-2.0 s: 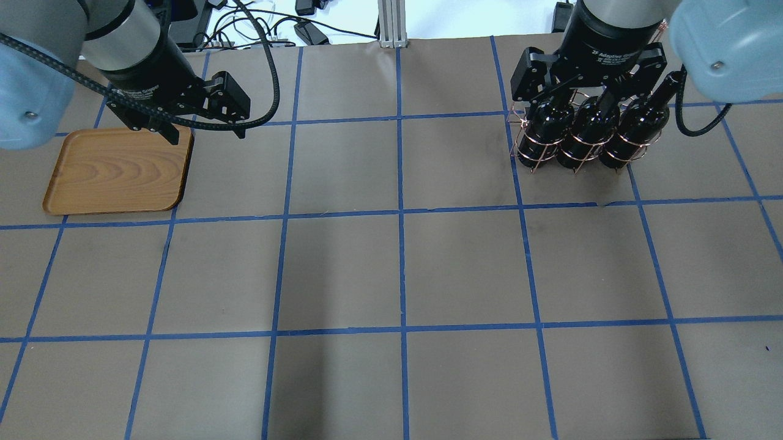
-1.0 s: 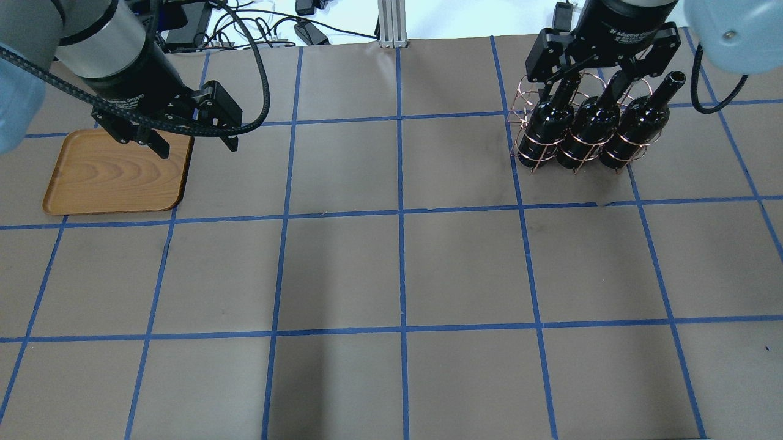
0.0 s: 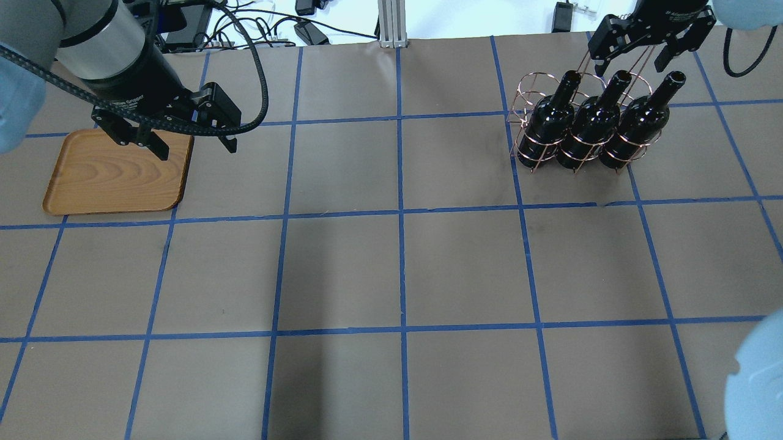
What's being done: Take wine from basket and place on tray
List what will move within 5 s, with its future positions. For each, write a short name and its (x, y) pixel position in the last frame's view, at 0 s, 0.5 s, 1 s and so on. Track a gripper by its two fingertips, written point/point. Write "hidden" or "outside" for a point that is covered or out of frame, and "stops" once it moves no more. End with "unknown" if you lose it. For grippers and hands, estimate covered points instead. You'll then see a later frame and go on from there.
dark wine bottle: (592, 125) (592, 125) (592, 125) (592, 125) (599, 112) (603, 104) (595, 110) (511, 141) (422, 168) (386, 186) (372, 194)
robot's left gripper: (169, 155)/(232, 148) (173, 161)/(235, 154) (173, 162)/(235, 155) (172, 162)/(234, 155) (168, 160)/(231, 152) (155, 158)/(218, 151) (127, 154)/(191, 143) (108, 153)/(171, 140) (88, 154)/(151, 141) (77, 156)/(139, 145) (77, 160)/(139, 149)
robot's right gripper: (602, 70)/(658, 66) (596, 77)/(648, 73) (600, 85)/(638, 83) (606, 90)/(625, 89) (615, 77)/(634, 75) (648, 39)/(671, 37) (627, 57)/(652, 57) (509, 102)/(530, 105) (412, 137)/(431, 142) (372, 159)/(389, 165) (354, 172)/(371, 179)

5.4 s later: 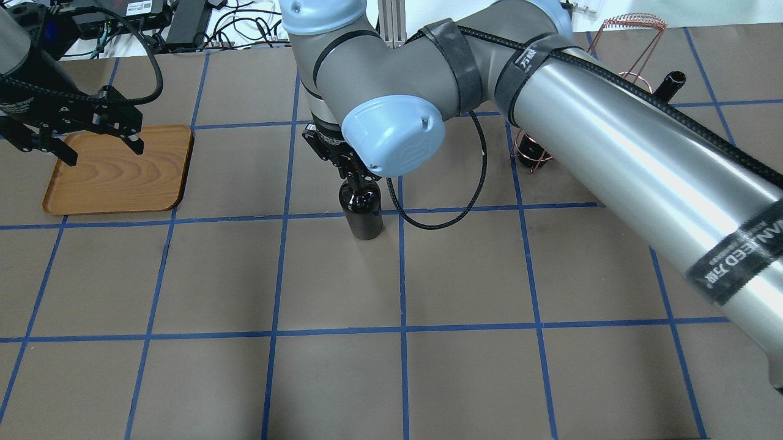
robot's left gripper: (76, 160)/(138, 149) (76, 163)/(139, 152) (81, 163)/(142, 152) (98, 153)/(159, 145) (158, 145)/(219, 140) (242, 145)/(301, 144) (303, 153)/(359, 153) (324, 159)/(376, 161) (328, 164)/(373, 168) (334, 170)/(363, 172) (337, 174)/(355, 175)
robot's right gripper: (350, 174)/(367, 181) (345, 170)/(372, 181) (339, 153)/(385, 169) (393, 105)/(452, 117) (492, 84)/(557, 86) (516, 98)/(583, 95) (517, 92)/(584, 86) stops

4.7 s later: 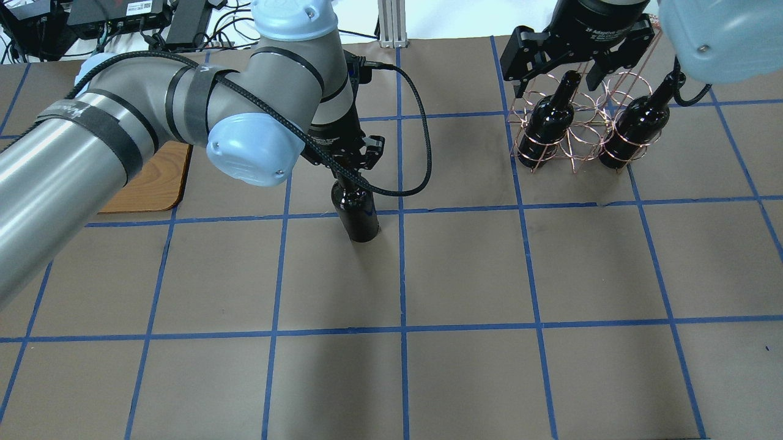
dark wine bottle: (355, 204) (354, 204) (324, 182) (250, 153) (170, 128) (126, 126) (102, 131) (85, 136) (91, 141) stops
robot's left gripper: (338, 174)/(355, 175) (337, 173)/(355, 174) (315, 152)/(332, 155) (220, 106)/(238, 106) (133, 86)/(151, 88) (77, 85)/(95, 87) (49, 91)/(66, 93) (39, 98)/(55, 100) (47, 106)/(62, 108) (50, 107)/(65, 109) (20, 96)/(66, 101)

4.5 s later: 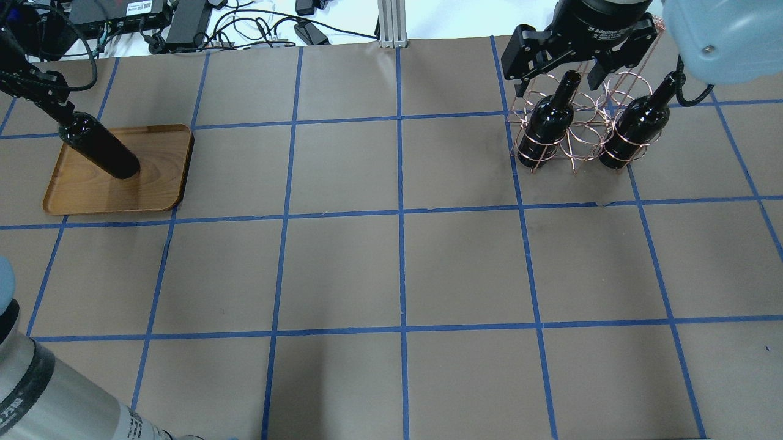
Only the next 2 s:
robot's left gripper: (50, 107)/(65, 109) (22, 96)/(67, 102) (22, 105)/(77, 105) (105, 100)/(167, 96) (145, 116)/(209, 115)

